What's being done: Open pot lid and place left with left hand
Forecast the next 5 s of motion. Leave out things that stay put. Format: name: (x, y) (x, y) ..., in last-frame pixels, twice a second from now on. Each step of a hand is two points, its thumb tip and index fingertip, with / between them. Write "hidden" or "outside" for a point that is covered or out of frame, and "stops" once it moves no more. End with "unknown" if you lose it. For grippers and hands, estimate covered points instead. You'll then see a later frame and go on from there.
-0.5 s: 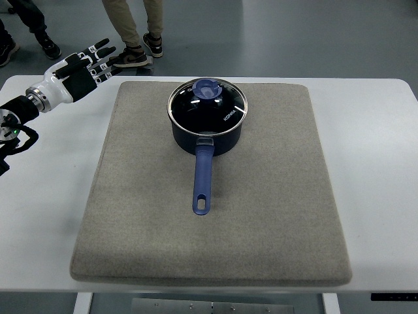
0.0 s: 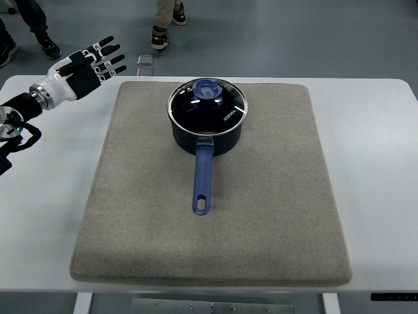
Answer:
left robot hand: (93, 59)/(113, 37) (90, 50)/(110, 25) (86, 41)/(107, 14) (121, 53)/(143, 17) (166, 71)/(190, 24) (180, 85)/(208, 42) (186, 97)/(218, 62) (190, 108)/(226, 80) (193, 106)/(224, 84) (194, 104)/(221, 86) (194, 103)/(219, 87)

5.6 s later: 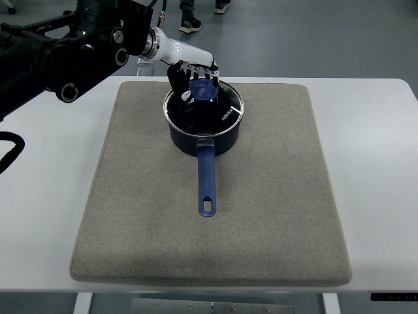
glass pot lid with blue knob: (203, 107) (204, 104) (191, 82) (125, 81) (110, 115) (117, 130) (124, 131) stops
left robot hand: (193, 103)/(217, 86) (194, 99)/(218, 83) (182, 79)/(203, 58) (119, 78)/(137, 56) (105, 113)/(121, 92) (113, 127)/(127, 108) (117, 130)/(133, 109) (117, 129)/(139, 92) (116, 103)/(126, 58) (126, 68)/(124, 30) (123, 48)/(119, 23)

